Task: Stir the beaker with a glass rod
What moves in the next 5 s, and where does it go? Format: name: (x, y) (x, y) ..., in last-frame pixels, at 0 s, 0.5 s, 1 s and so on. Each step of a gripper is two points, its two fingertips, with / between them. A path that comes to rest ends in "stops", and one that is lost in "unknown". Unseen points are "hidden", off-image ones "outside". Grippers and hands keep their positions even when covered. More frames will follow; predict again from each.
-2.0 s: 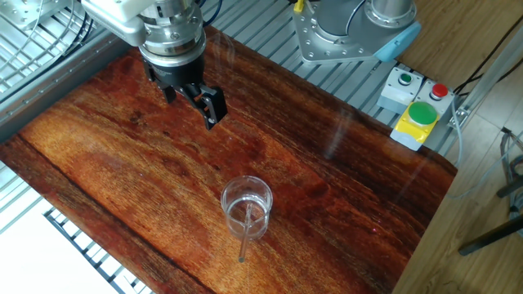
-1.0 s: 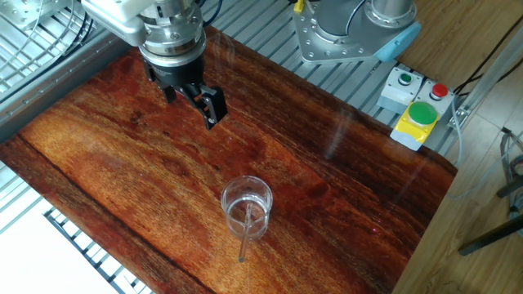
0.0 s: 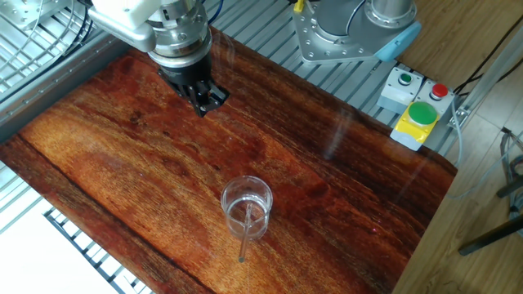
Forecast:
gripper: (203, 109)/(203, 109) (198, 108)/(197, 107) (192, 124)/(191, 124) (205, 148)/(204, 148) (229, 179)/(229, 179) (239, 195)/(239, 195) (229, 182)/(229, 182) (219, 180)/(218, 180) (239, 189)/(212, 189) (243, 204)/(207, 205) (252, 206)/(210, 209)

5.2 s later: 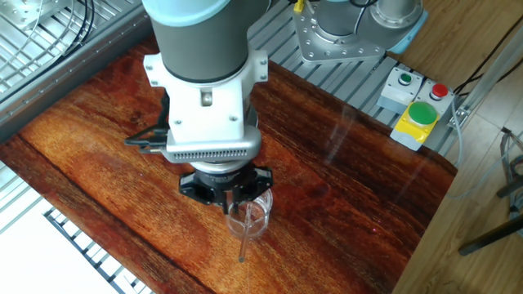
gripper: (255, 203)/(213, 206) (261, 199)/(217, 203) (269, 211)/(224, 215) (273, 231)/(227, 233) (269, 245)/(227, 247) (266, 245)/(228, 247) (261, 238)/(230, 241) (258, 238)/(229, 240) (258, 240)/(232, 241) (256, 240)/(235, 241) (254, 239)/(238, 239)

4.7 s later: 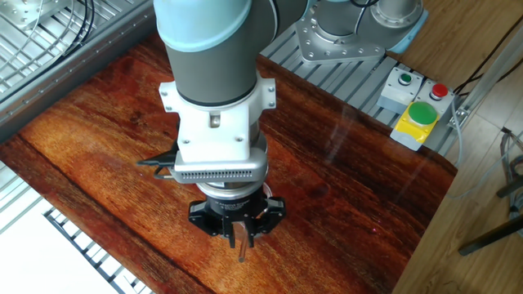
clear glass rod: (245, 233) (245, 233) (244, 233) (243, 232) (242, 231) (241, 229) (241, 225) (242, 216) (241, 207) (237, 208) (234, 216)
gripper: (255, 240)/(237, 241) (254, 238)/(238, 239) (253, 238)/(239, 238) (249, 238)/(244, 238) (248, 237)/(247, 237) (247, 234)/(246, 234) (245, 236)/(244, 237) (247, 227)/(246, 227) (248, 213)/(248, 213) (240, 208)/(239, 208) (232, 222)/(232, 222)

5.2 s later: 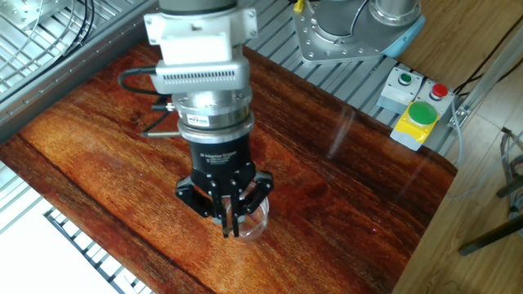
clear glass rod: (232, 220) (240, 214) (248, 208) (250, 199) (243, 195) (235, 201) (235, 208) (237, 203) (239, 198) (242, 203) (247, 207)
gripper: (235, 229)/(234, 229) (244, 224)/(244, 224) (253, 215)/(252, 215) (256, 201)/(255, 201) (249, 197)/(249, 197) (238, 203)/(237, 204) (239, 216)/(238, 216) (249, 211)/(248, 211) (246, 201)/(245, 201) (241, 213)/(241, 213) (248, 221)/(248, 221)

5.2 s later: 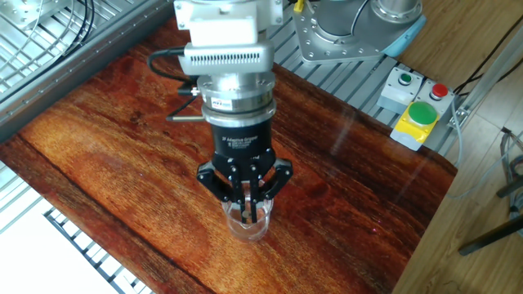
clear glass rod: (248, 208) (244, 198) (235, 209) (244, 216) (242, 208) (239, 200) (237, 202) (236, 209) (238, 215) (239, 218) (239, 220)
gripper: (253, 216)/(252, 216) (249, 202)/(248, 202) (239, 213)/(238, 213) (247, 224)/(246, 224) (252, 211)/(251, 211) (244, 202)/(243, 202) (239, 197)/(238, 197) (239, 203)/(238, 203) (240, 214)/(240, 214) (241, 220)/(240, 220) (245, 223)/(236, 222)

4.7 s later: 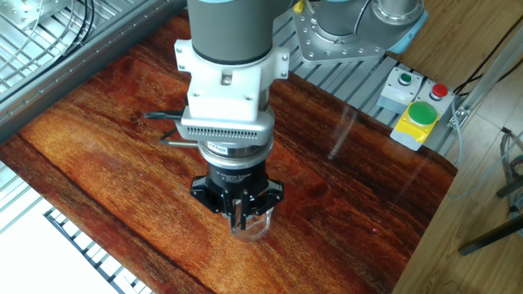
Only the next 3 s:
clear glass rod: (239, 219) (240, 221) (241, 226) (242, 234) stops
gripper: (242, 220)/(239, 220) (245, 224)/(236, 223) (246, 231)/(237, 231) (251, 235)/(235, 235) (252, 233)/(235, 233) (232, 188)/(229, 188) (216, 142)/(215, 142)

